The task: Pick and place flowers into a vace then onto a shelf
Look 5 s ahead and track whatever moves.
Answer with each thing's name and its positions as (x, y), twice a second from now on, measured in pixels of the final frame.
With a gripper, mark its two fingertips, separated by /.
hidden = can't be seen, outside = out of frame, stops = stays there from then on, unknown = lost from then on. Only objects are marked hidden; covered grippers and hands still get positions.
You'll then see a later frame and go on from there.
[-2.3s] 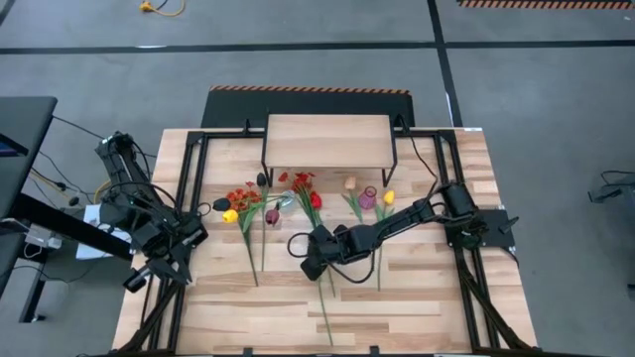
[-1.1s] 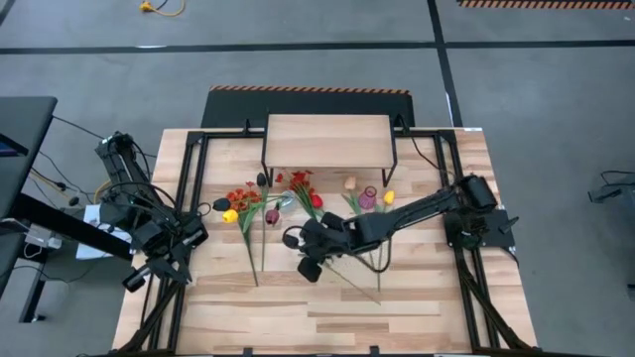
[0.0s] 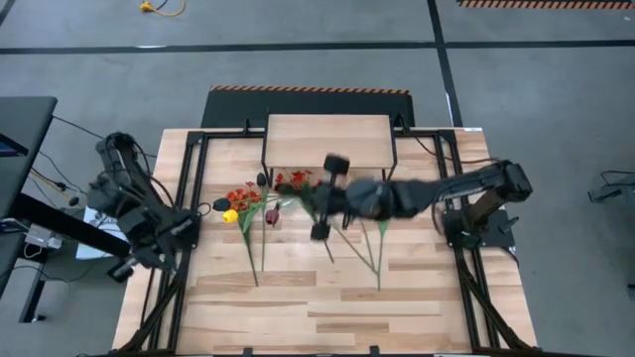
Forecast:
black tulip: (319, 199) (320, 150) (314, 141) (299, 154) (294, 158) (293, 159) (288, 155) (283, 155) (281, 158) (279, 162) (274, 166)
robot's left gripper: (173, 272)/(172, 273) (175, 251)/(174, 252) (181, 246)/(180, 247) (186, 241)/(185, 242) stops
robot's right gripper: (293, 192)/(293, 192) (315, 128)/(315, 128) (313, 126)/(313, 126) (300, 139)/(300, 139) (294, 143)/(294, 143) (293, 143)/(293, 143) (285, 138)/(285, 138) (281, 138)/(281, 138) (280, 140)/(280, 140) (277, 145)/(277, 145) (274, 152)/(275, 150)

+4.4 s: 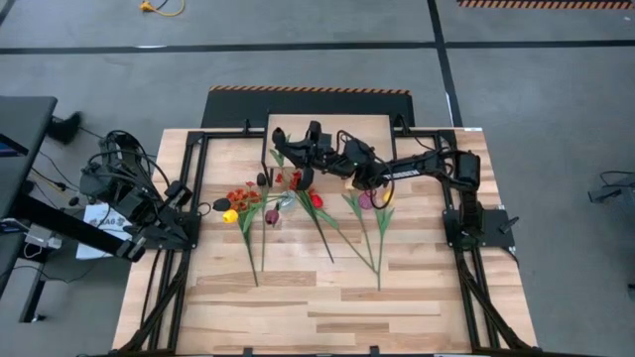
black tulip: (280, 161) (275, 165) (271, 170) (262, 175) (258, 200) stops
robot's left gripper: (187, 242)/(186, 244) (187, 242)/(186, 244) (187, 242)/(186, 244) (187, 243)/(186, 244) (187, 243)/(186, 244) (169, 259)/(168, 260) (169, 259)/(167, 260) (167, 259)/(166, 260) stops
robot's right gripper: (277, 144)/(277, 144) (275, 150)/(275, 149) (274, 158)/(275, 156) (283, 164)/(284, 159) (318, 192)/(319, 187) (339, 236)/(341, 232) (327, 242)/(330, 239) (315, 249)/(317, 246) (315, 245)/(318, 242) (316, 241)/(319, 238) (319, 238)/(322, 235)

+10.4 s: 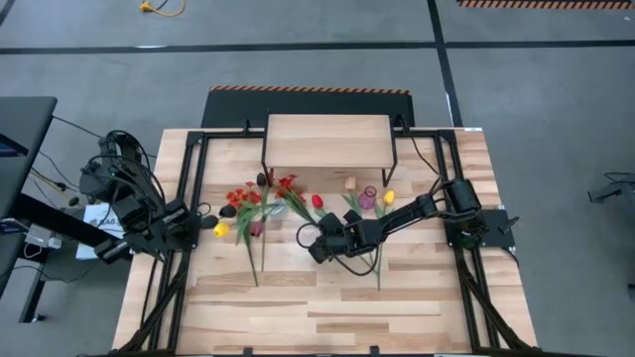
red tulip: (339, 228) (339, 228) (339, 228) (339, 228) (339, 228) (339, 228) (338, 222) (343, 200) (378, 199) (389, 197) (391, 167)
robot's left gripper: (166, 262)/(164, 263) (166, 262)/(164, 263) (166, 262)/(164, 263) (166, 262)/(165, 263) (166, 262)/(165, 263) (166, 262)/(164, 263) (160, 259)/(158, 260) (160, 259)/(159, 260) (167, 254)/(166, 255) (183, 239)/(181, 240) (188, 229)/(187, 231)
robot's right gripper: (326, 232)/(326, 232) (323, 233)/(324, 231) (316, 231)/(321, 226) (331, 229)/(338, 223) (338, 231)/(343, 226) (340, 228)/(340, 228) (336, 220)/(336, 220) (341, 198)/(341, 198) (375, 201)/(375, 201) (377, 207)/(377, 207) (384, 163)/(384, 163)

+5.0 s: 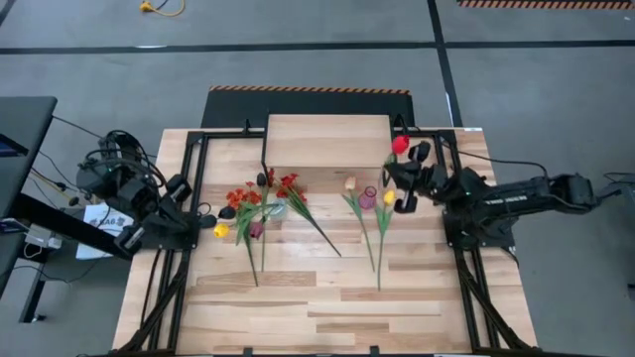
red tulip: (391, 167) (377, 157) (372, 159) (369, 169) (366, 167) (358, 166) stops
robot's left gripper: (188, 229)/(187, 231) (188, 229)/(187, 230) (188, 229)/(187, 230) (188, 229)/(187, 230) (188, 229)/(187, 230) (188, 229)/(187, 230) (186, 234)/(184, 235) (182, 239)/(181, 240) (179, 245)/(178, 246) stops
robot's right gripper: (384, 163)/(384, 163) (373, 159)/(373, 159) (369, 161)/(369, 160) (367, 160)/(368, 156) (361, 169)/(365, 160) (371, 178)/(374, 170) (379, 205)/(381, 201) (384, 219)/(388, 217) (382, 224)/(387, 222) (383, 226)/(388, 224) (388, 224)/(390, 223)

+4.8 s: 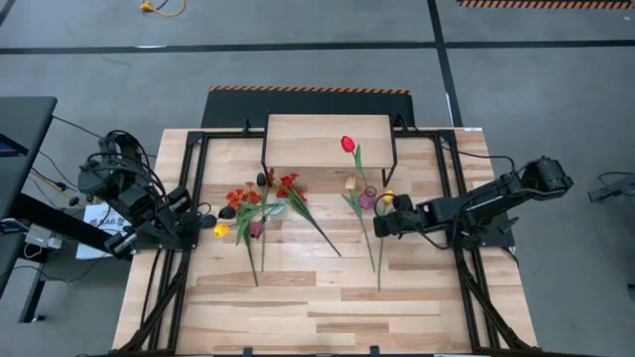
yellow tulip: (382, 231) (386, 228) (390, 225) (393, 211) (404, 186) (410, 172) (403, 174) (373, 189) (397, 172) (418, 157) (404, 156)
robot's left gripper: (180, 245)/(179, 246) (180, 245)/(179, 247) (181, 245)/(180, 246) (189, 235)/(188, 236) (199, 229)/(198, 231) (202, 238)/(201, 239) stops
robot's right gripper: (384, 224)/(389, 223) (390, 225)/(390, 225) (395, 226)/(395, 226) (390, 208)/(390, 208) (403, 185)/(403, 185) (412, 174)/(412, 174) (405, 171)/(405, 171) (372, 192)/(372, 192) (386, 175)/(386, 175) (410, 160)/(410, 160) (396, 157)/(396, 157)

